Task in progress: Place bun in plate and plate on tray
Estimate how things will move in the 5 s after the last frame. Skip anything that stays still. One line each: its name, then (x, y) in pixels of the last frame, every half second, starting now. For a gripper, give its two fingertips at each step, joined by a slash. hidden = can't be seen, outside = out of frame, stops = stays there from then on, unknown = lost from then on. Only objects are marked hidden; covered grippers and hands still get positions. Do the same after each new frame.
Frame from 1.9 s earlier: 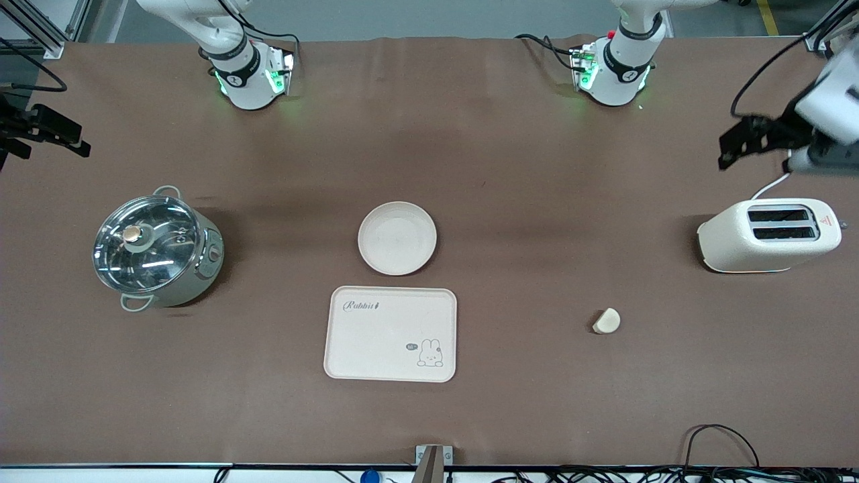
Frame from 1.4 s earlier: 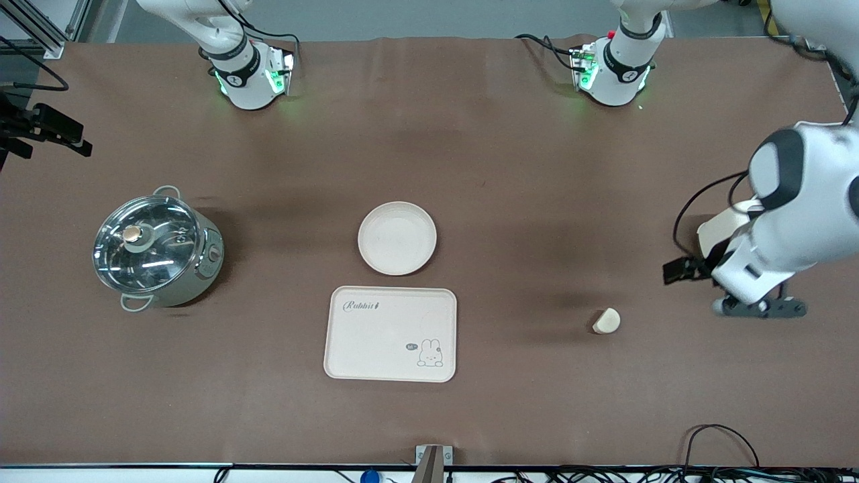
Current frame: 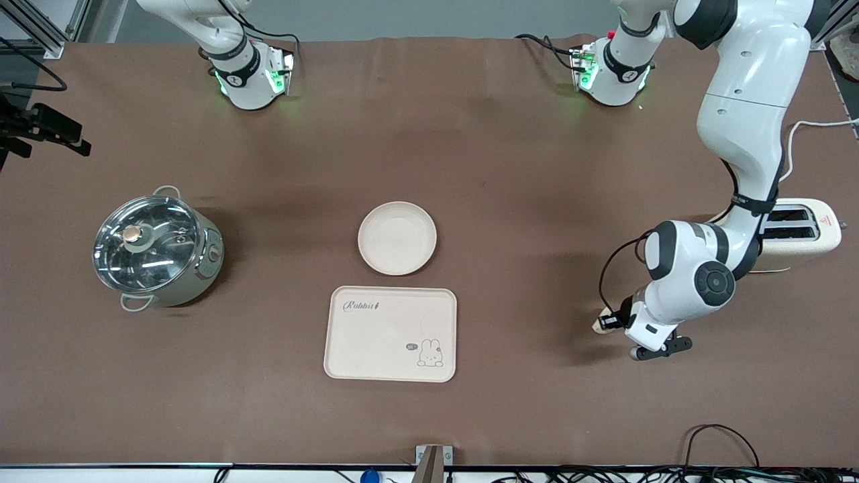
small white bun: (607, 321) (545, 296) (483, 271) (438, 252) hidden hidden (404, 229) (404, 229) (404, 229) (406, 233) (409, 241)
robot's left gripper: (603, 327)/(613, 325) (593, 326)/(596, 325) (496, 290)/(499, 290) (430, 243)/(432, 242) (404, 232)/(406, 232) (380, 240)/(404, 234) (447, 266)/(486, 251) (591, 267)/(638, 254) (712, 184)/(772, 179) (729, 143)/(793, 139) (723, 147)/(786, 143)
robot's right gripper: (32, 152)/(87, 151) (31, 151)/(85, 150) (31, 151)/(85, 150) (31, 151)/(85, 150) (31, 151)/(86, 150) (38, 150)/(91, 149) (180, 198)/(221, 194) (296, 237)/(331, 233) (336, 250)/(368, 247) (346, 246)/(371, 243) (359, 242)/(370, 240)

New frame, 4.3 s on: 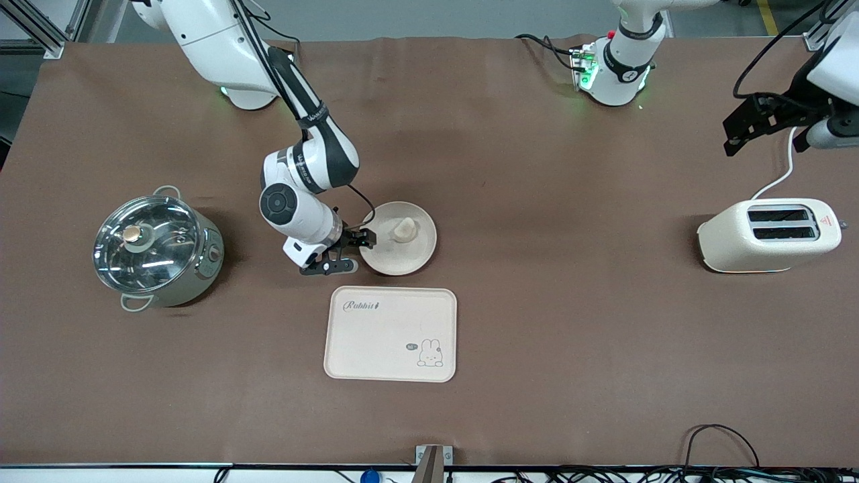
small white bun: (404, 229) (408, 237) (411, 245) (415, 252) (415, 296) (412, 324) (404, 329) stops
round cream plate: (397, 237) (398, 246) (399, 254) (400, 263) (399, 305) (395, 333) (388, 338) stops
robot's right gripper: (339, 248)/(370, 245) (352, 243)/(374, 240) (365, 243)/(371, 242) (361, 259)/(364, 258) (360, 299)/(362, 299) (360, 324)/(362, 324) (352, 330)/(354, 330) (339, 330)/(359, 332) (323, 315)/(353, 316) (228, 296)/(266, 294) (116, 246)/(167, 243)

